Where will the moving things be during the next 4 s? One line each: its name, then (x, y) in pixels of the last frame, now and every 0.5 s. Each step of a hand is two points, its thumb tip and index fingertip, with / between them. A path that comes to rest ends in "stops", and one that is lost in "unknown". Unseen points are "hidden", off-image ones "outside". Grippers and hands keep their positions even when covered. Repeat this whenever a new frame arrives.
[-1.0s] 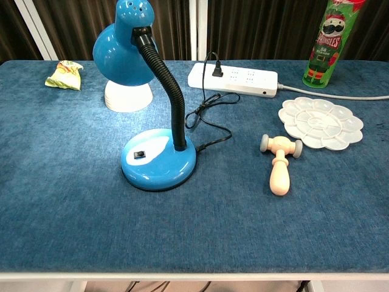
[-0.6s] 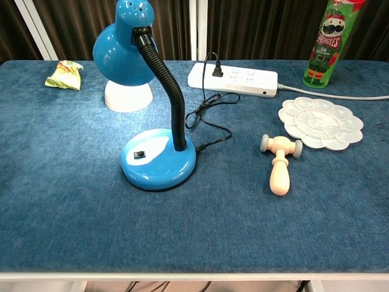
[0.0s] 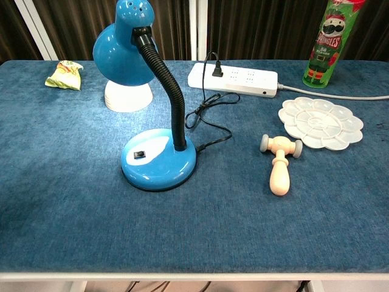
robot hand: outside (42, 180)/(88, 112) (88, 185)/(126, 143) (100, 188)/(137, 152) (102, 187)/(140, 154) (104, 188)/(142, 154) (105, 189)/(143, 154) (99, 160)/(134, 120) outside

